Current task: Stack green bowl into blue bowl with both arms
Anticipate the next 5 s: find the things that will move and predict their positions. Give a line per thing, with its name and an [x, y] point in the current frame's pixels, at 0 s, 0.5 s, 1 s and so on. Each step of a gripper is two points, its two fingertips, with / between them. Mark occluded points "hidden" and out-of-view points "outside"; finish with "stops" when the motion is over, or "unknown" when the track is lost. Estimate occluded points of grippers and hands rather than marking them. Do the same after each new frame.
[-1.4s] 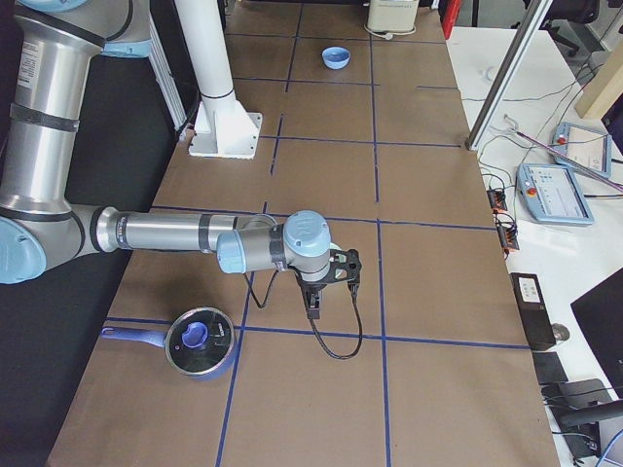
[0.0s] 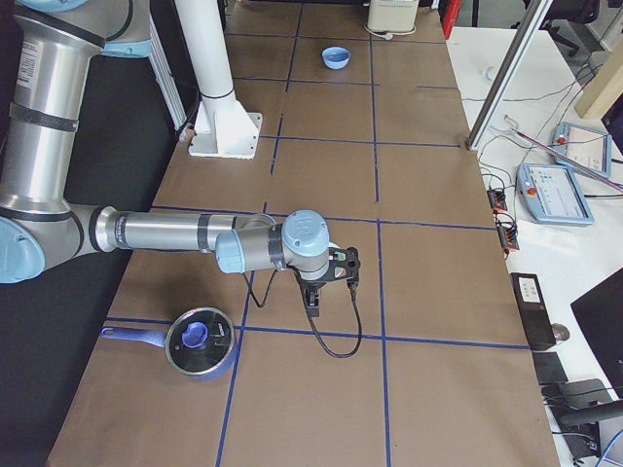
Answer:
blue bowl: [336, 57] [336, 57] [336, 57] [336, 57] [336, 57] [341, 61] [346, 71] [342, 99] [333, 124] [329, 130] [328, 131]
left gripper: [312, 316]/[312, 311] [312, 316]/[312, 311] [312, 316]/[312, 311] [313, 315]/[313, 310] [316, 313]/[316, 308] [316, 312]/[316, 307] [315, 312]/[315, 307] [315, 312]/[315, 307] [315, 312]/[315, 307] [315, 309]/[315, 303] [314, 307]/[314, 299]
right gripper: outside outside outside outside [339, 52]/[340, 48] [342, 55]/[343, 52] [344, 66]/[345, 63] [340, 94]/[341, 91] [331, 118]/[331, 114] [328, 124]/[328, 120] [330, 118]/[330, 114]

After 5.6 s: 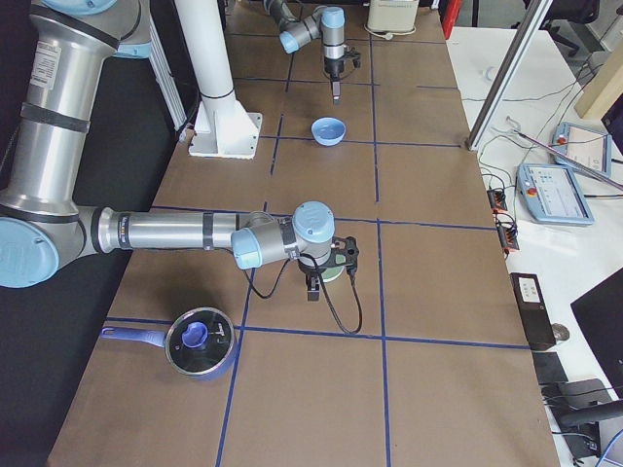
green bowl: [322, 263] [322, 263] [322, 263] [323, 259] [326, 231] [332, 181] [338, 131] [337, 116] [334, 120] [331, 126] [330, 128]
left gripper: [312, 301]/[313, 289] [316, 294]/[316, 282] [321, 289]/[321, 275] [325, 283]/[326, 274] [327, 251]/[329, 245] [328, 198]/[330, 192] [329, 145]/[331, 140] [328, 128]/[329, 123] [325, 130]/[327, 125] [322, 135]/[325, 129] [321, 159]/[325, 153]
right gripper: [336, 101]/[336, 96] [334, 83]/[334, 78] [329, 65]/[329, 61] [328, 64]/[328, 60] [330, 59]/[330, 55] [334, 52]/[334, 48] [337, 44]/[337, 40] [338, 41]/[338, 37] stops

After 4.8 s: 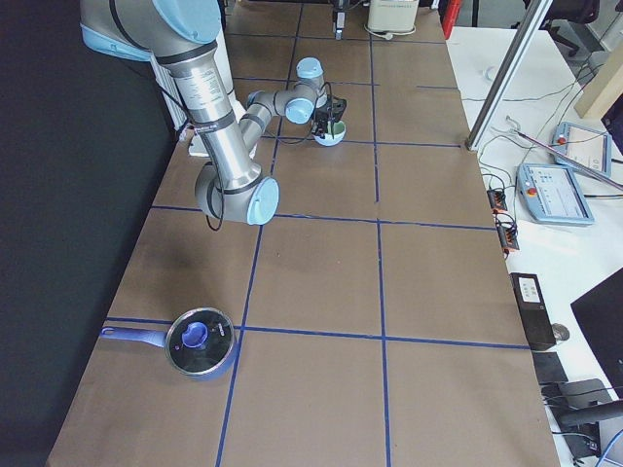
left gripper: [320, 137]/[324, 131] [323, 182]/[325, 175] [325, 227]/[326, 218] [323, 280]/[323, 270] [313, 300]/[313, 292] [303, 320]/[303, 314] [298, 329]/[298, 324] [297, 328]/[297, 323] [297, 327]/[297, 322] stops

